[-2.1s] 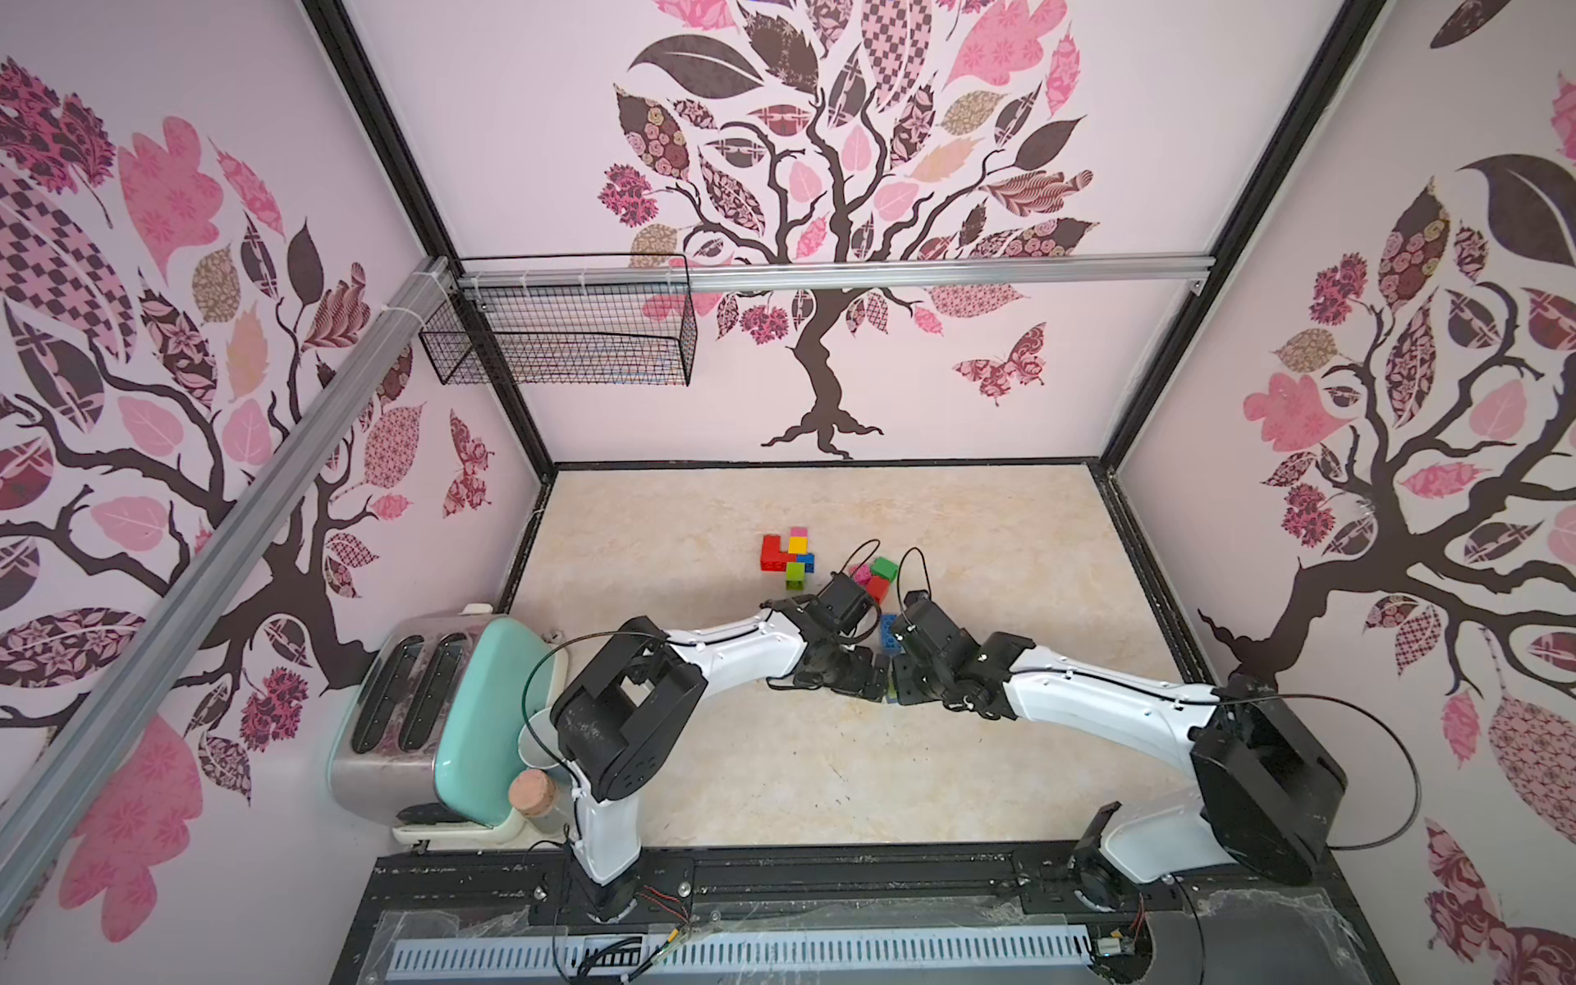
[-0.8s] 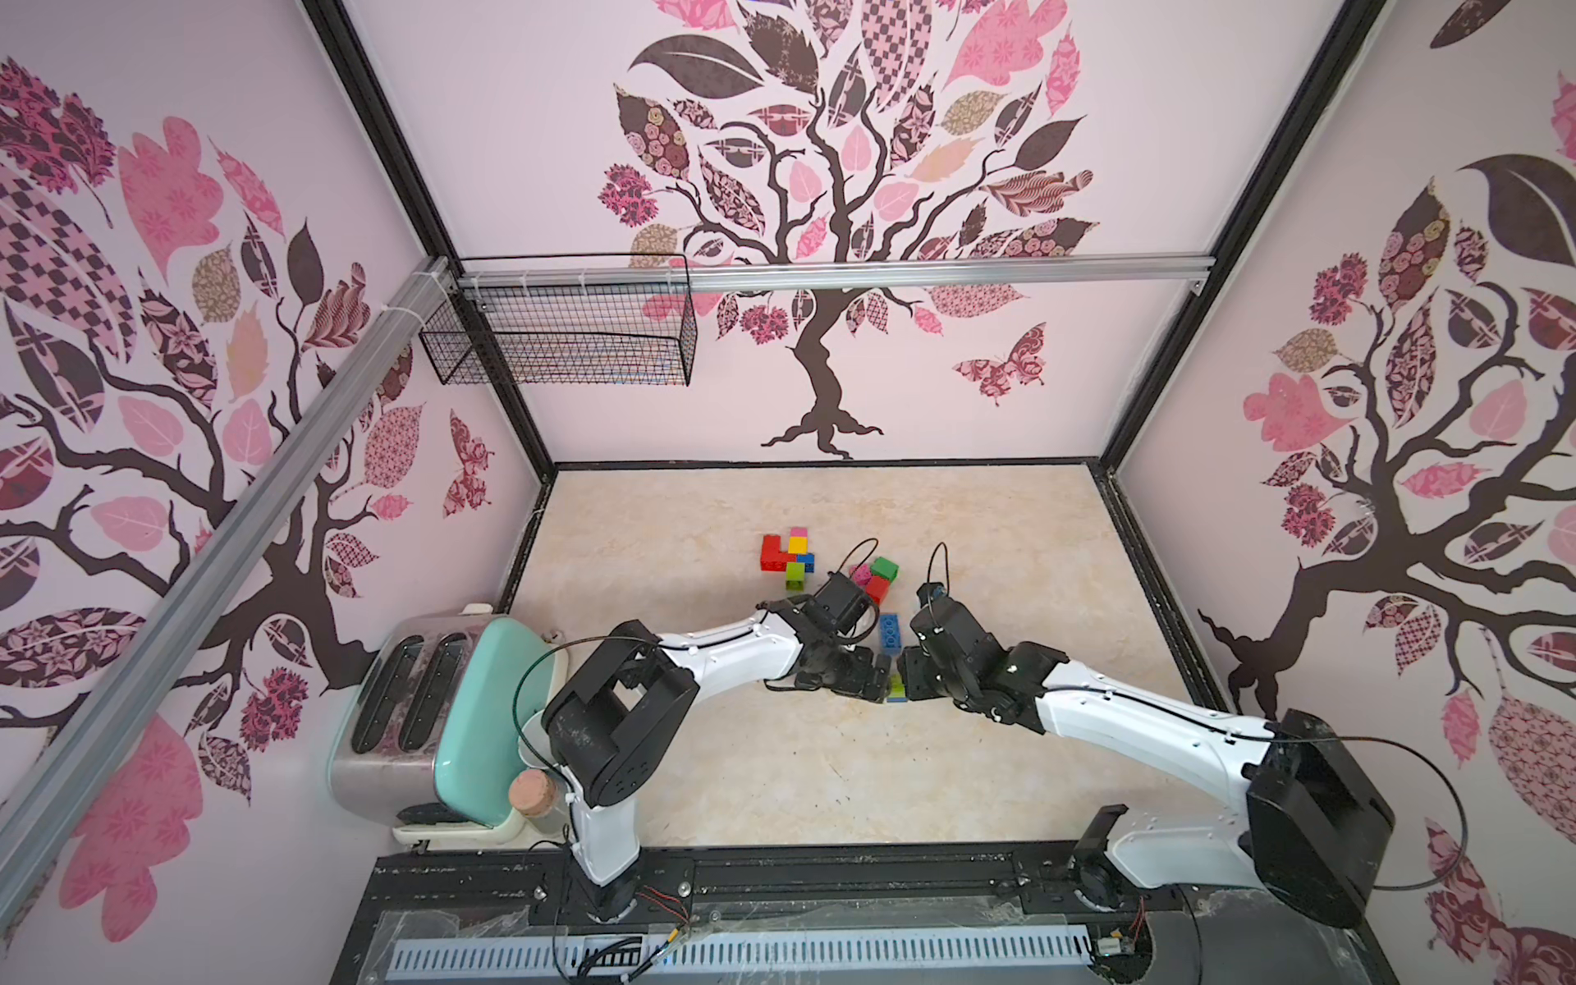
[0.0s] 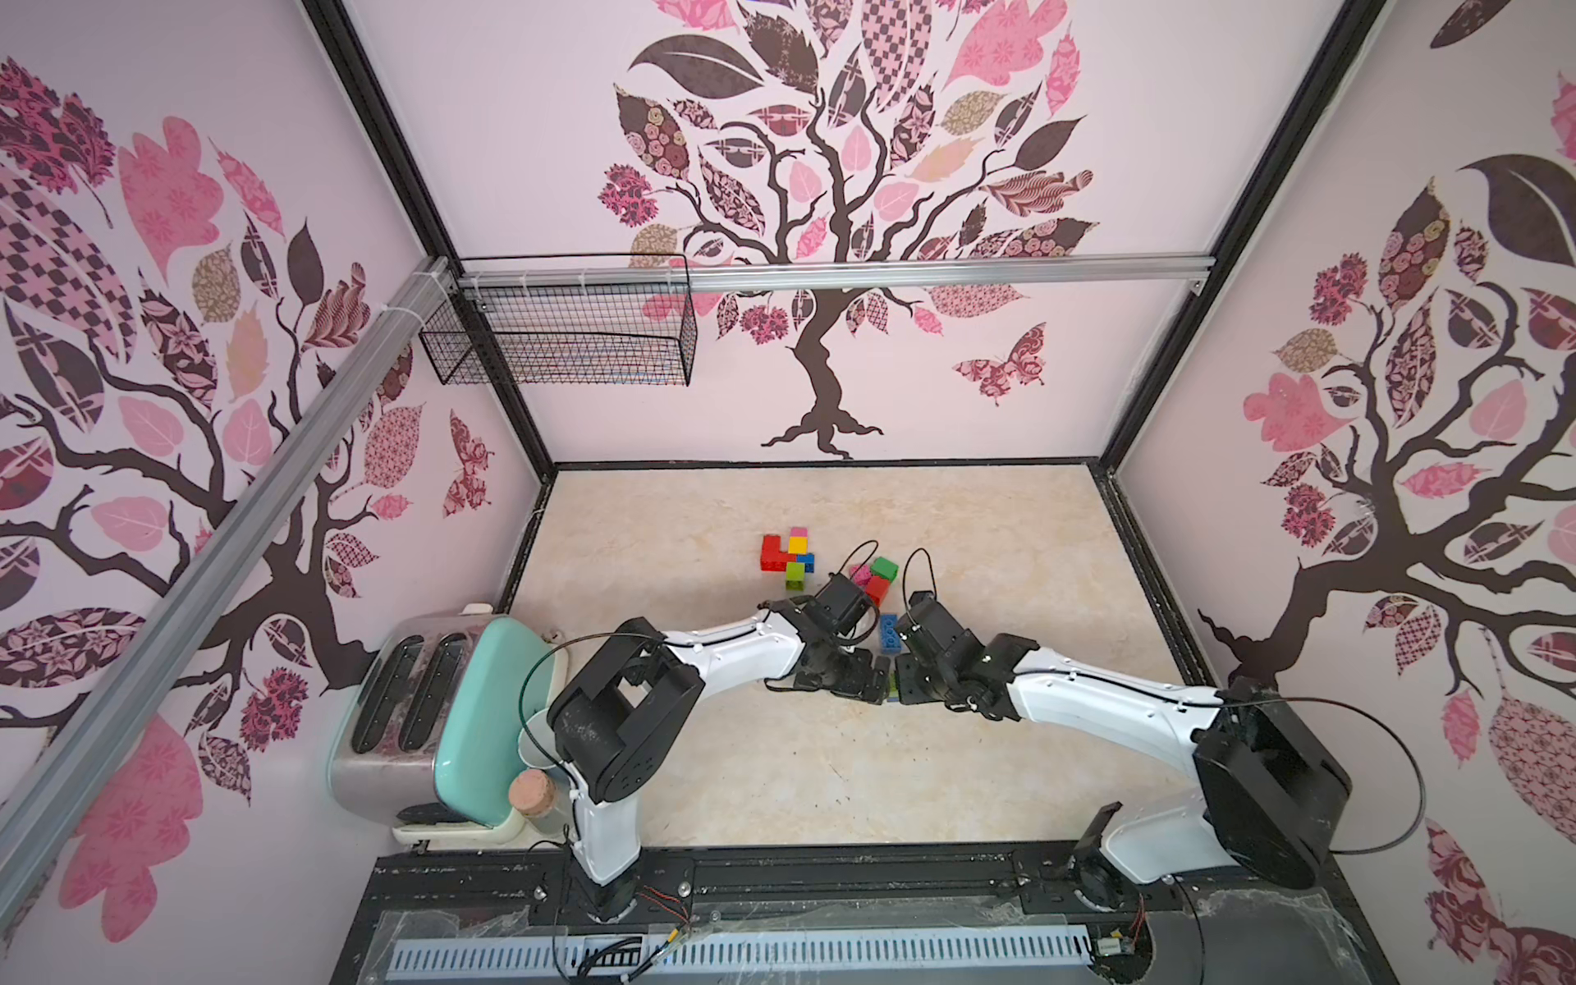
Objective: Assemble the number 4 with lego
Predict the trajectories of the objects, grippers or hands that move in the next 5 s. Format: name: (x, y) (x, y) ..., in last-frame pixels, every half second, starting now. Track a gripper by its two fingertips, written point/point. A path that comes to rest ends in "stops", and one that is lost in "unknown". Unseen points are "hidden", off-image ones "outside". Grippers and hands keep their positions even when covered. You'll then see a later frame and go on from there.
long light blue lego brick: (889, 635) (889, 635) (889, 635) hidden hidden hidden hidden (819, 650) (802, 652) (785, 655) hidden
robot's left gripper: (831, 683)/(885, 693) (831, 680)/(885, 688) (818, 678)/(873, 684) (776, 665)/(833, 663) (757, 661)/(815, 655) (755, 664)/(813, 657) (725, 648)/(781, 634) (756, 649)/(800, 636) (805, 655)/(819, 652) (779, 650)/(791, 649) (740, 643)/(754, 647)
robot's right gripper: (898, 678)/(918, 676) (901, 677)/(920, 674) (888, 675)/(932, 668) (865, 637)/(914, 629) (864, 635)/(901, 628) (871, 645)/(898, 639) (849, 655)/(865, 646) (818, 668)/(830, 654) (797, 667)/(805, 649) (809, 691)/(835, 640) (888, 607)/(947, 583)

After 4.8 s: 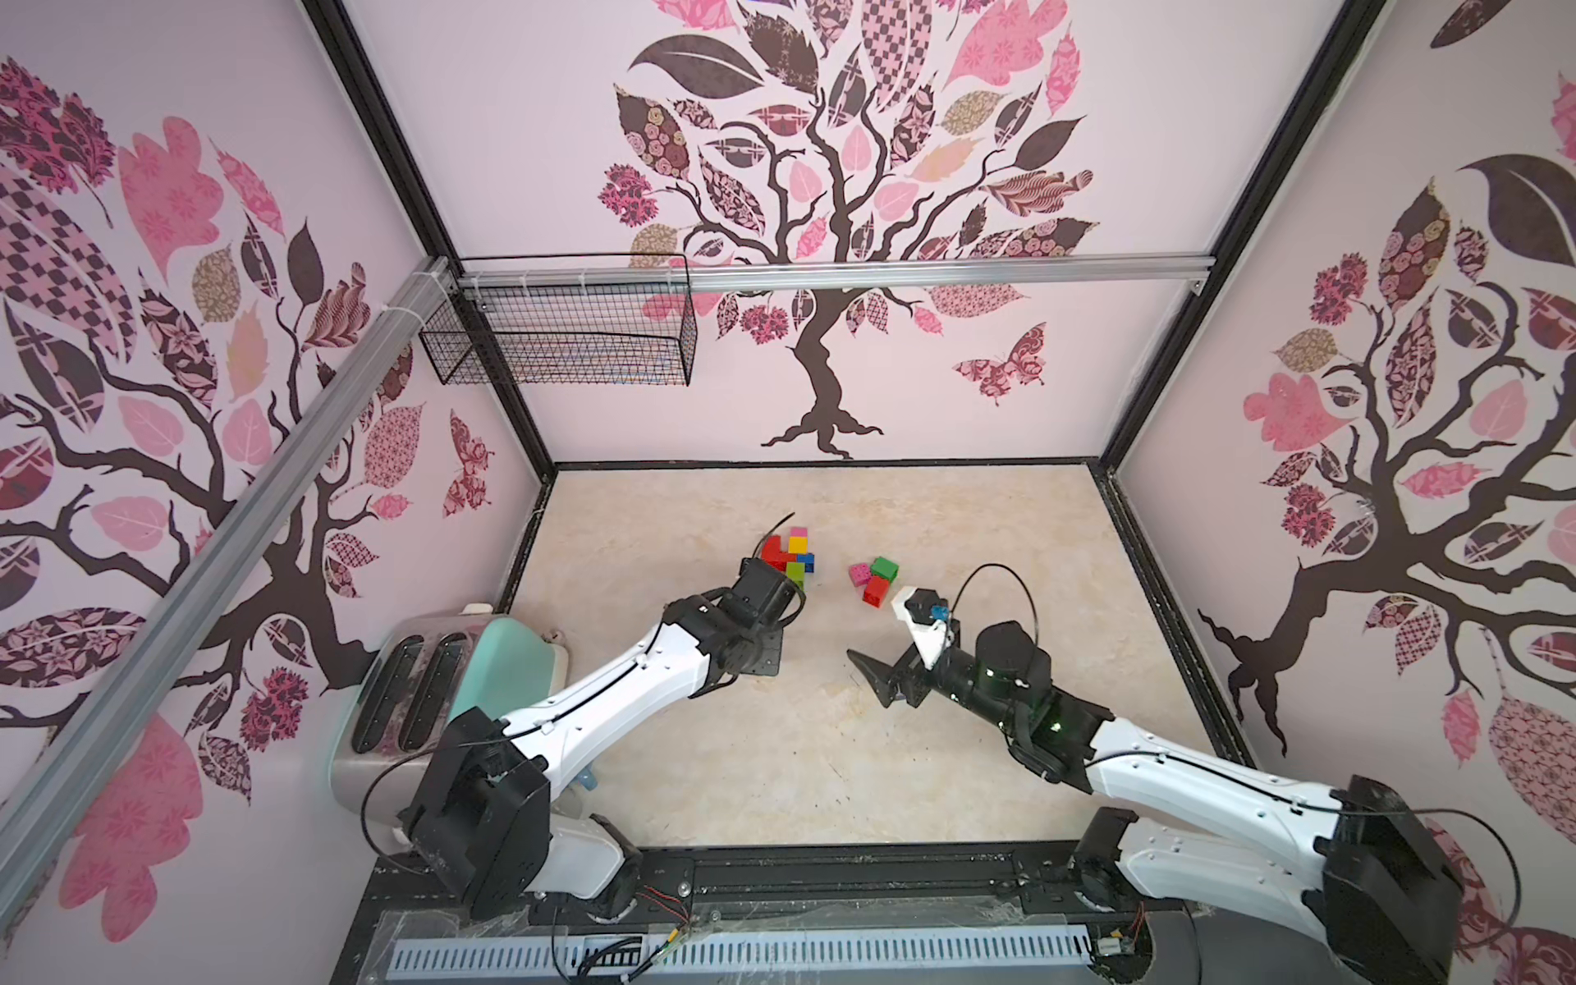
long light blue lego brick: hidden hidden hidden hidden (741, 683) (741, 689) (746, 699) hidden hidden hidden (819, 661)
robot's left gripper: (744, 646)/(758, 648) (735, 653)/(746, 659) (729, 667)/(745, 681) (752, 652)/(794, 673) (738, 642)/(796, 639) (724, 676)/(781, 669) (736, 704)/(791, 706) (743, 701)/(769, 703) (749, 701)/(767, 702) (765, 681)/(783, 685) (810, 658)/(824, 667)
robot's right gripper: (849, 651)/(892, 603) (921, 589)/(986, 586) (927, 591)/(991, 591) (925, 592)/(990, 591) (915, 598)/(978, 592) (905, 609)/(966, 600) (901, 606)/(962, 596) (904, 599)/(965, 590) (916, 599)/(978, 594) (951, 587)/(1009, 594) (923, 614)/(958, 617)

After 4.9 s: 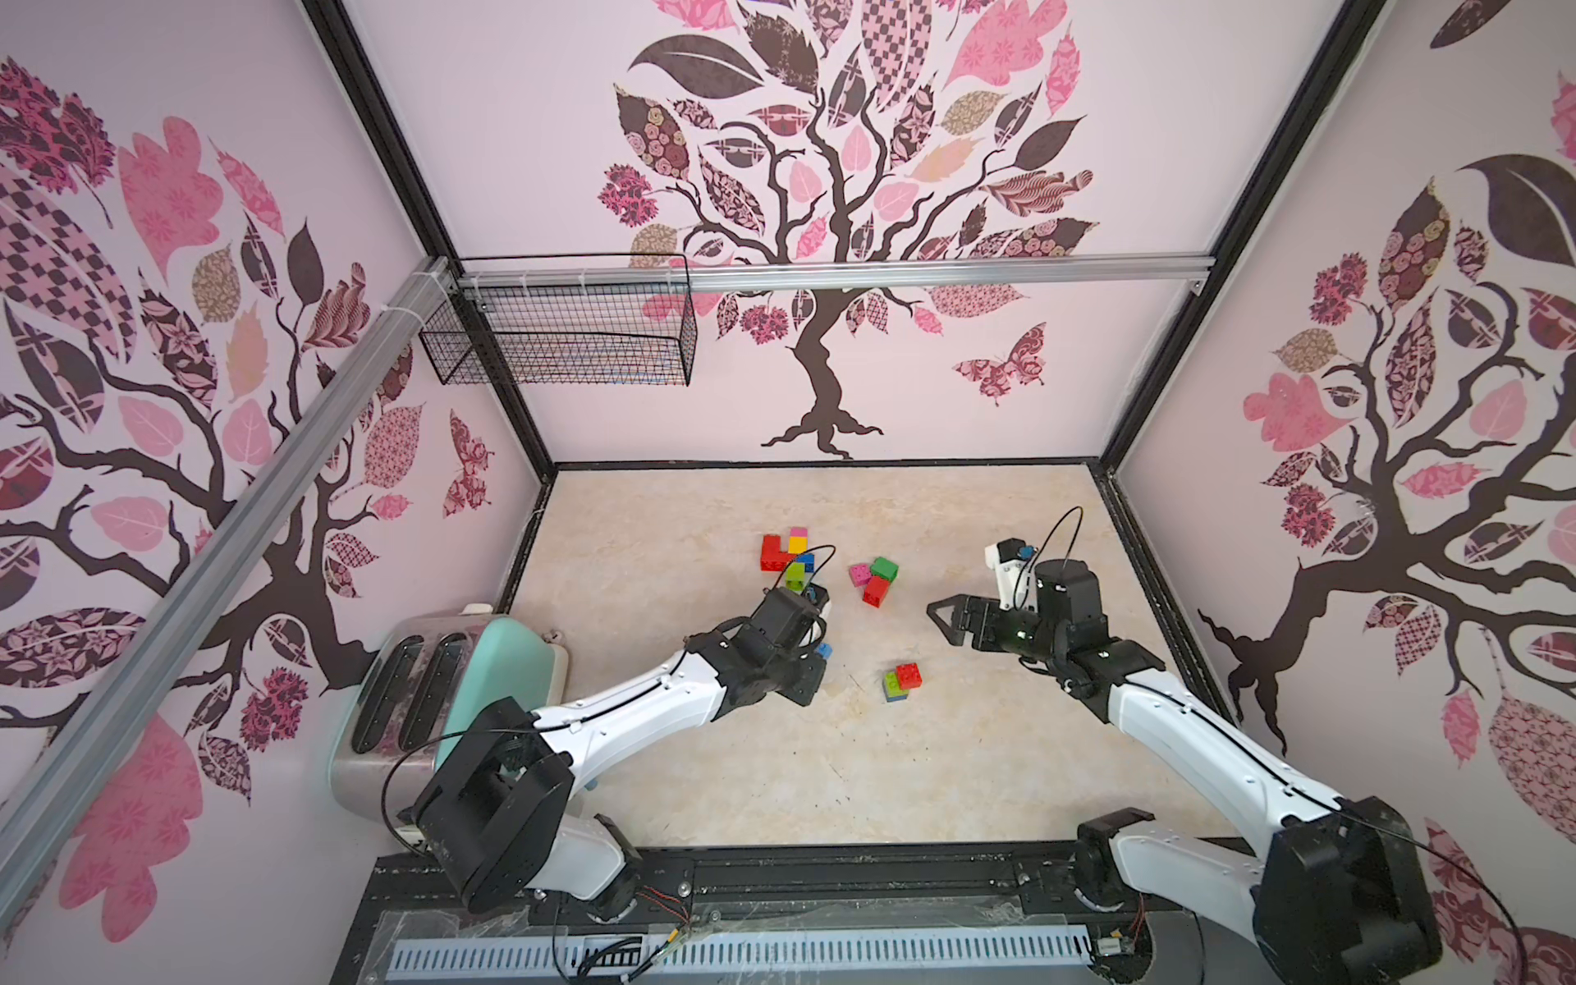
long light blue lego brick: (815, 657) (837, 675) (863, 680) (872, 680) stops
robot's left gripper: (803, 662)/(819, 670) (826, 672)/(834, 688) (857, 675)/(862, 692) (870, 672)/(875, 689) stops
robot's right gripper: (928, 608)/(968, 612) (915, 629)/(935, 632) (899, 655)/(904, 657) (888, 666)/(889, 666) stops

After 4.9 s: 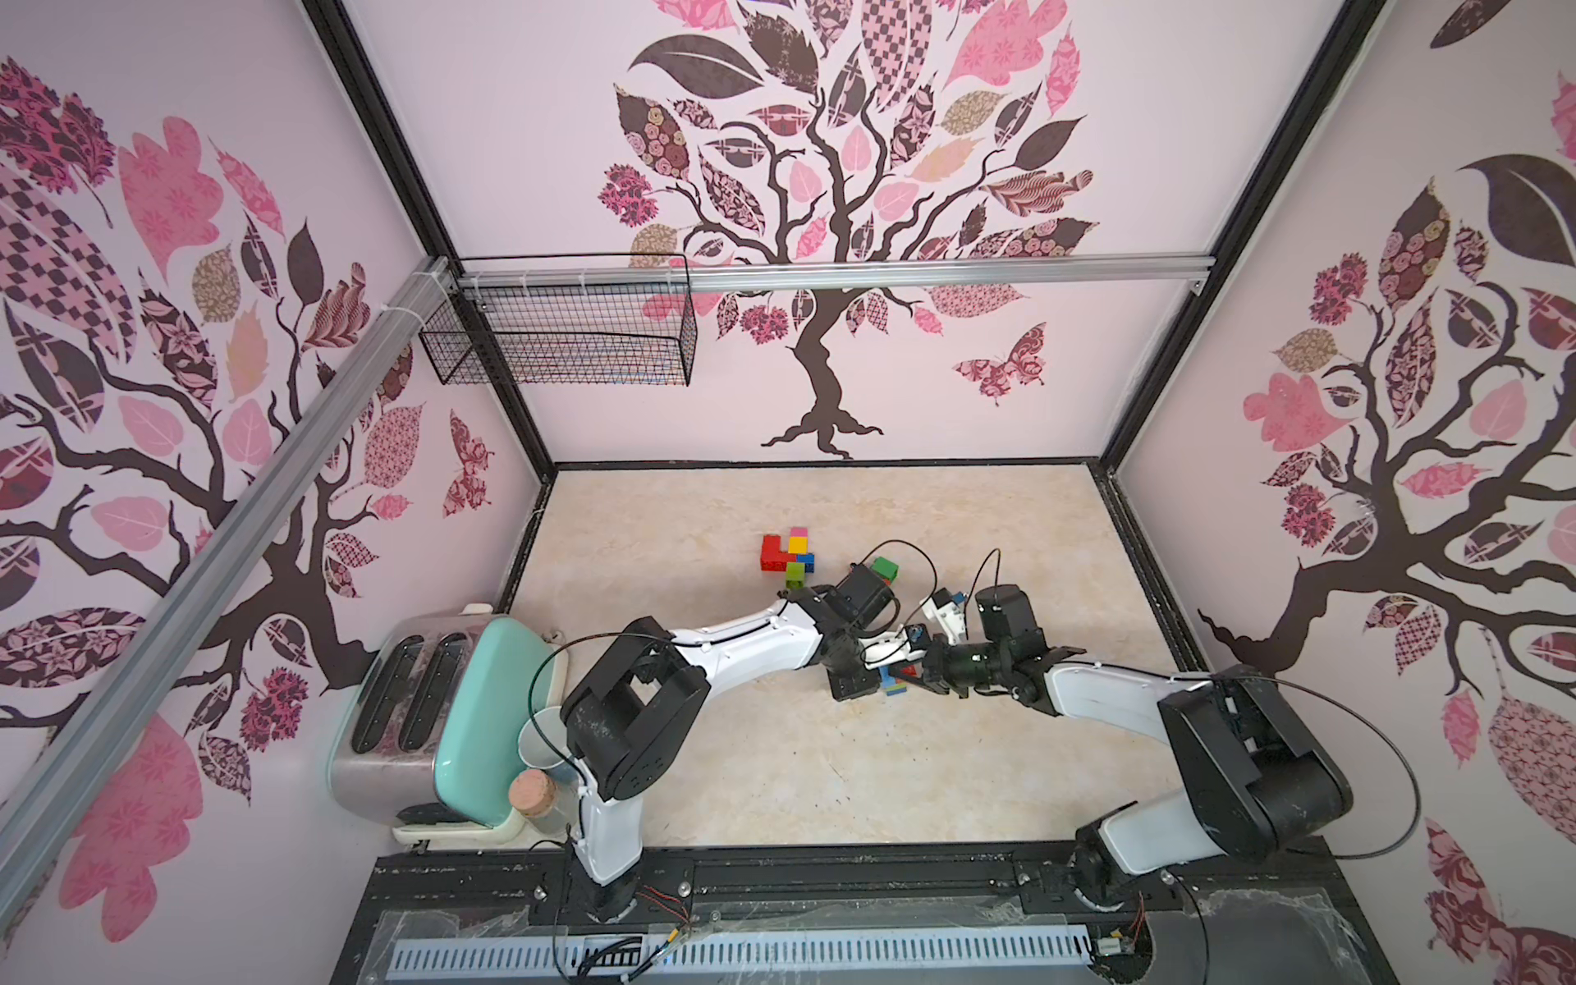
robot's left gripper: (866, 671)/(871, 688) (870, 671)/(874, 688) (870, 670)/(874, 687) (875, 653)/(887, 691) (808, 548)/(861, 590) (759, 557)/(822, 576) (745, 574)/(810, 587) (763, 595)/(825, 606) (782, 607)/(841, 618) (818, 590)/(866, 592) (849, 601)/(878, 600)
robot's right gripper: (888, 671)/(888, 672) (889, 668)/(889, 669) (890, 671)/(890, 671) (892, 666)/(892, 667) (881, 634)/(887, 638) (861, 576)/(895, 585) (865, 591)/(897, 590) (878, 599)/(912, 593) (878, 597)/(894, 591) (863, 604)/(876, 592) (850, 615)/(861, 598)

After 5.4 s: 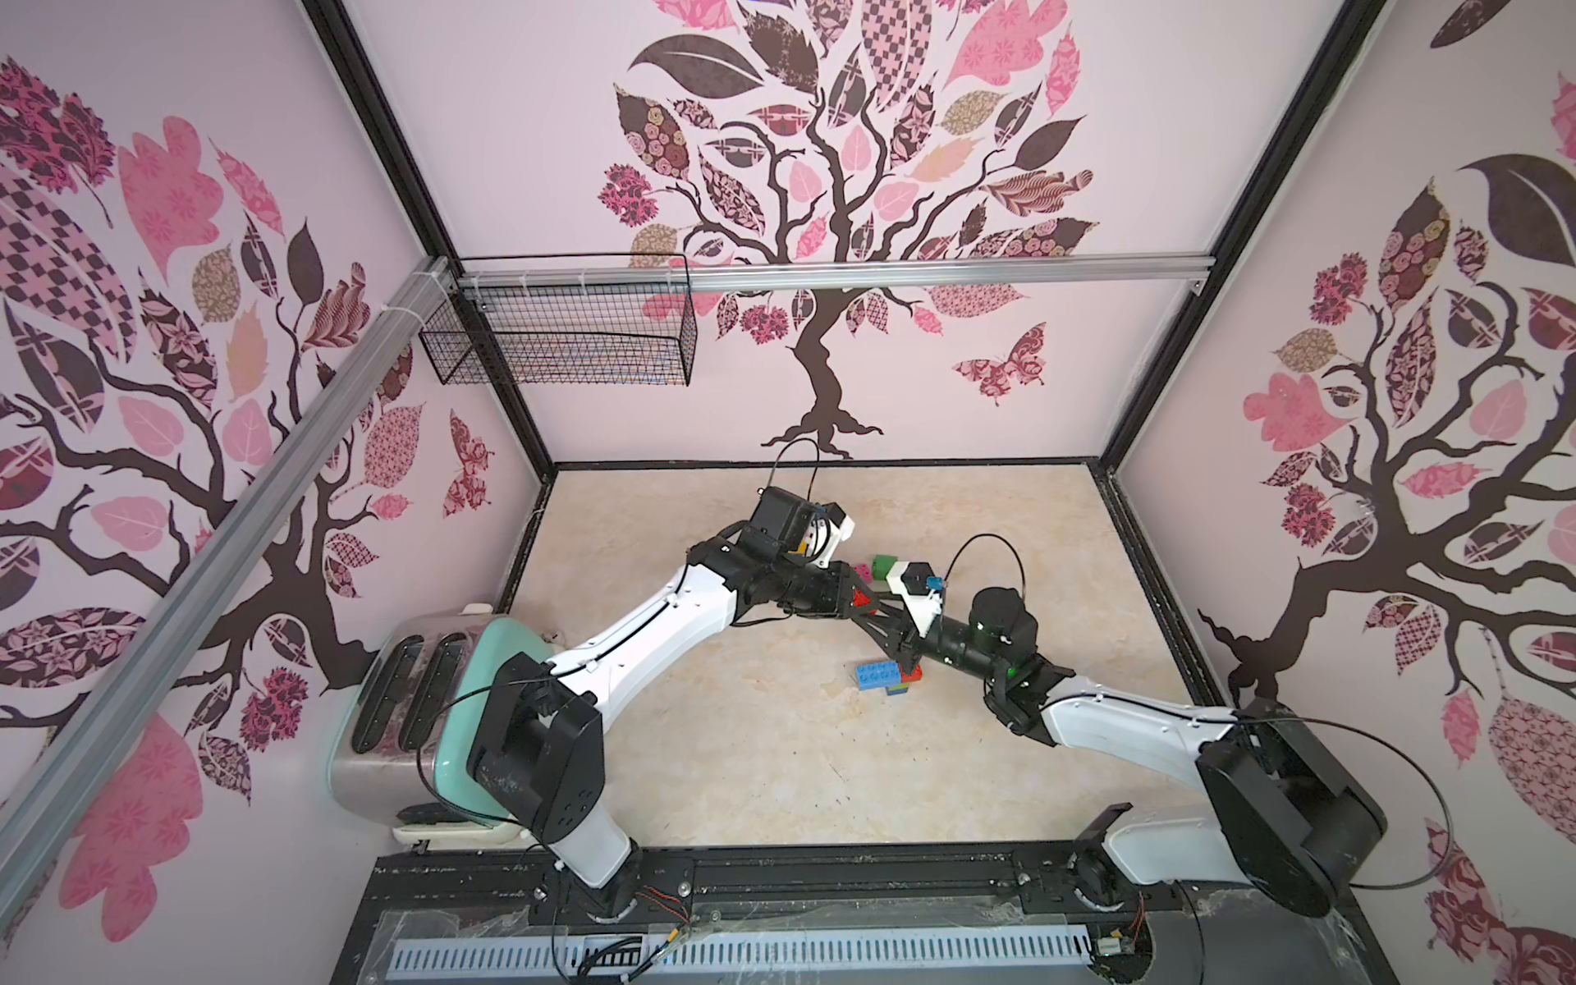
robot's left gripper: (858, 603)/(873, 603) (869, 608)/(884, 618) (897, 636)/(907, 652) (896, 649)/(904, 666) stops
robot's right gripper: (852, 615)/(863, 598) (947, 599)/(1003, 596) (993, 615)/(1048, 634) (968, 627)/(1020, 643) (965, 627)/(1016, 643) (965, 615)/(1015, 631) (969, 616)/(1019, 631) (969, 618)/(1020, 634) (969, 619)/(1020, 634) (962, 619)/(1013, 631) (954, 623)/(1004, 631)

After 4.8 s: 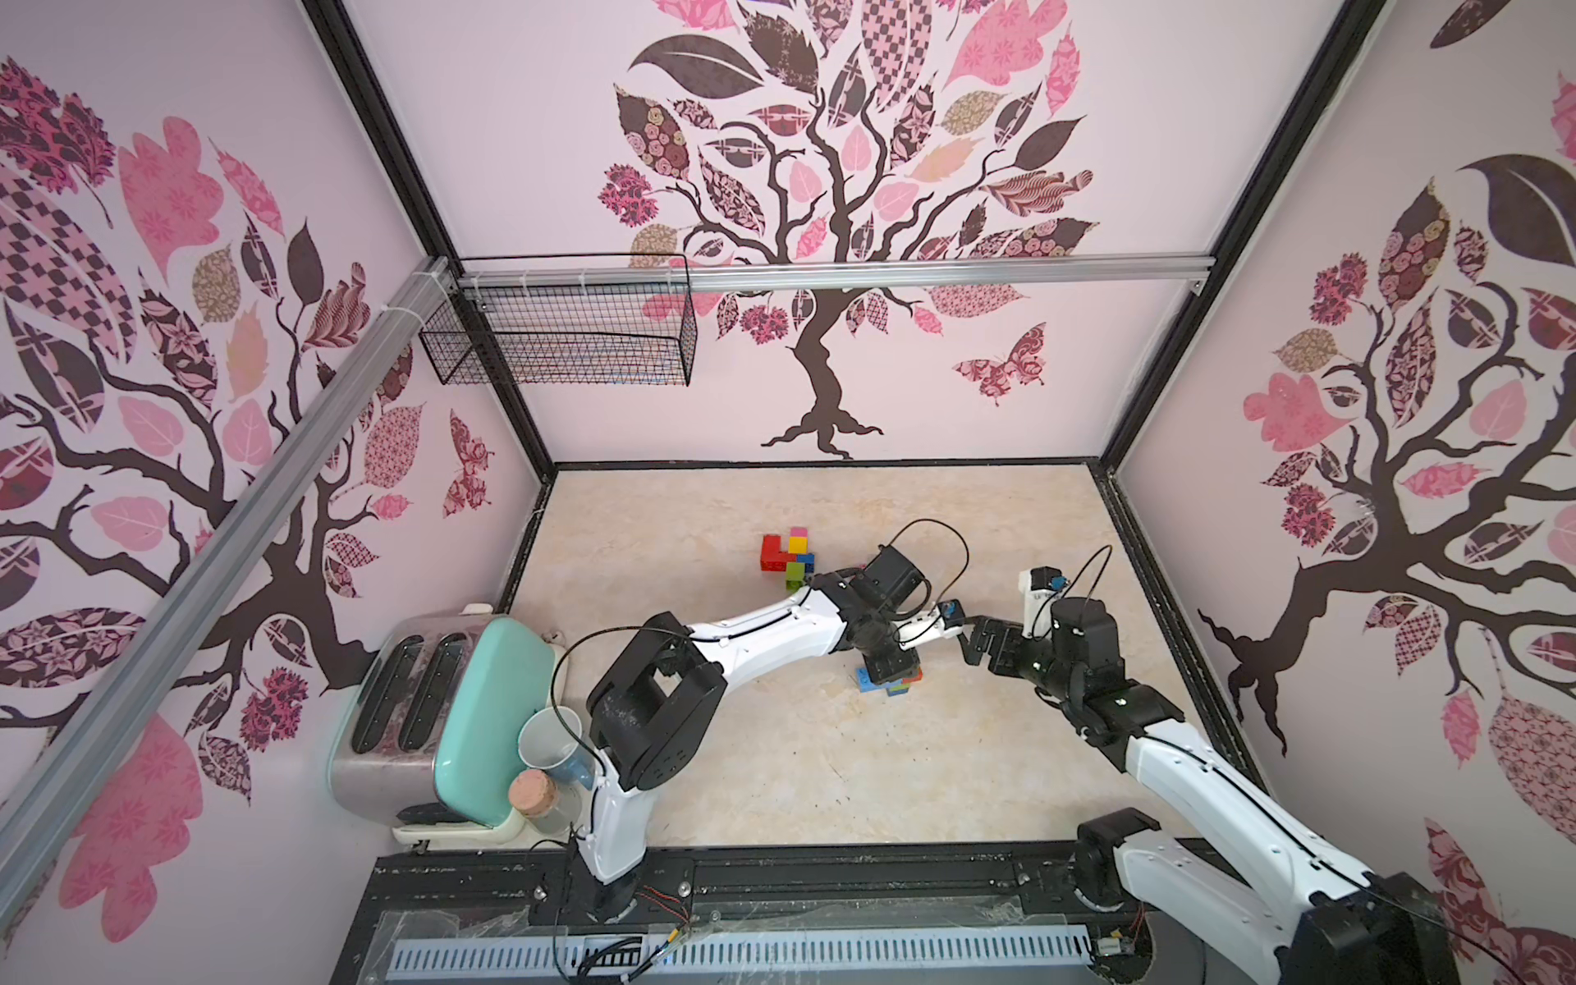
robot's left gripper: (905, 653)/(911, 670) (907, 654)/(912, 671) (904, 655)/(909, 673) (906, 655)/(910, 673) (901, 656)/(905, 674) (900, 657)/(904, 675) (903, 657)/(908, 674) (905, 656)/(910, 674) (903, 653)/(911, 679) (889, 622)/(914, 672) (842, 602)/(890, 643)
robot's right gripper: (955, 622)/(1004, 631) (954, 624)/(1004, 632) (955, 624)/(1005, 632) (954, 626)/(1005, 633) (941, 629)/(985, 635) (940, 630)/(984, 636) (935, 636)/(976, 641) (912, 651)/(913, 652) stops

